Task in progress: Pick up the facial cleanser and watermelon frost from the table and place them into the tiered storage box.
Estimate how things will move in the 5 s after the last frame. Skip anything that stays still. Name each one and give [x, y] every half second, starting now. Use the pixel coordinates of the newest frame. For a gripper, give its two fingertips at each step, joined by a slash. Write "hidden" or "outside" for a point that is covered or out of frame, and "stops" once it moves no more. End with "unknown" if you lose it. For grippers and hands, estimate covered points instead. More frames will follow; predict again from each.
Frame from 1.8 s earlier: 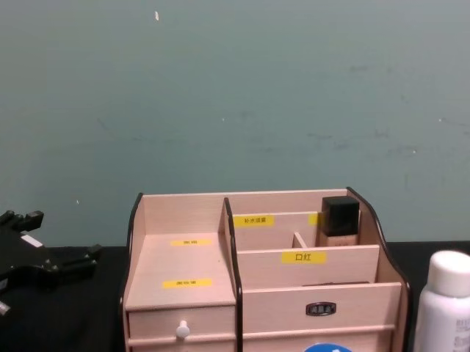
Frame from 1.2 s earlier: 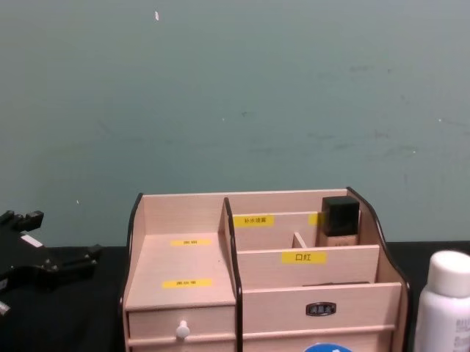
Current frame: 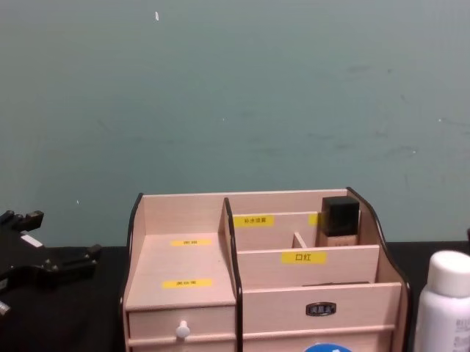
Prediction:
robot's right gripper: outside outside outside outside outside [456, 337]/outside [430, 330]/[469, 293] [411, 324]/[450, 289] [405, 325]/[445, 290] [410, 318]/[439, 293] [415, 314]/[439, 294]

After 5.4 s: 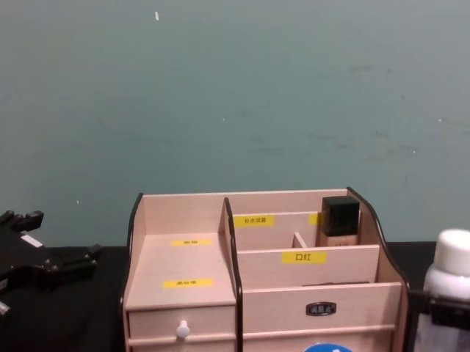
white spray bottle: [445, 318] [422, 265] [358, 207] [300, 164] [289, 167] [277, 169] [267, 173] [266, 189] [266, 206] [267, 218] [268, 224]
robot's right gripper: [414, 299]/[438, 279] [388, 247]/[411, 225] [312, 186]/[338, 166] [268, 148]/[297, 135] [243, 151]/[272, 138] [240, 153]/[268, 140] [240, 160]/[268, 148] [243, 178]/[270, 167] [238, 193]/[266, 181] [240, 208]/[267, 196] [242, 211]/[269, 198]

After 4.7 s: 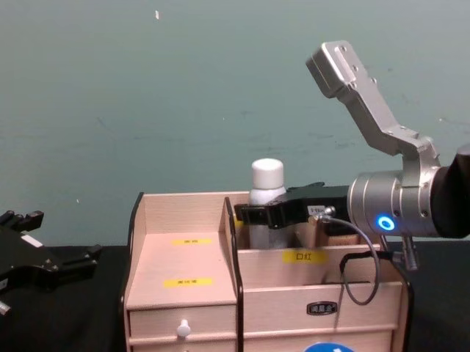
robot's right gripper: [242, 211]/[268, 199] [238, 212]/[272, 197] [239, 201]/[283, 180] [263, 194]/[306, 167] [311, 251]/[354, 217] outside/[375, 318] outside/[379, 347] outside/[365, 348] outside/[351, 347] outside/[354, 349] outside/[354, 349]

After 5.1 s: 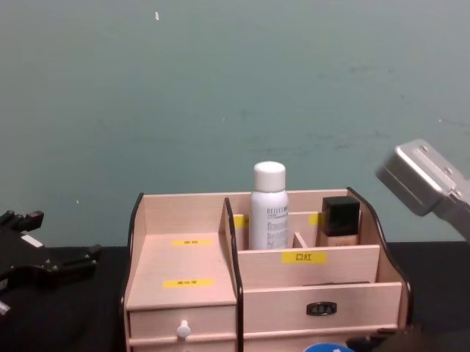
clear jar with blue lid: [328, 351] [327, 351] [324, 350] [291, 325] [237, 285] [183, 244] [176, 239] [181, 243] [186, 246] stops
robot's right gripper: outside/[354, 349] outside outside [294, 351]/[328, 319] [216, 282]/[255, 251] [159, 232]/[200, 209] [156, 228]/[196, 208] [168, 228]/[206, 209] [169, 238]/[206, 219] [165, 222]/[215, 197] [170, 195]/[224, 168]

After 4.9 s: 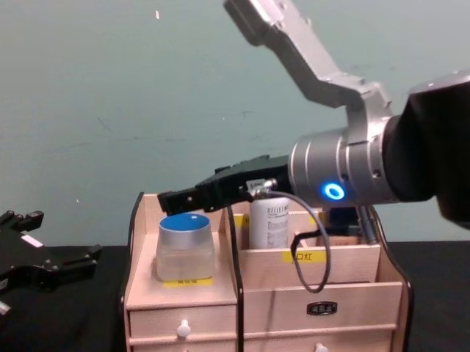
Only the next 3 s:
robot's right gripper: [167, 202]/[221, 175] [226, 157]/[281, 129] [353, 124]/[409, 106] [420, 141]/outside [429, 182]/outside stops

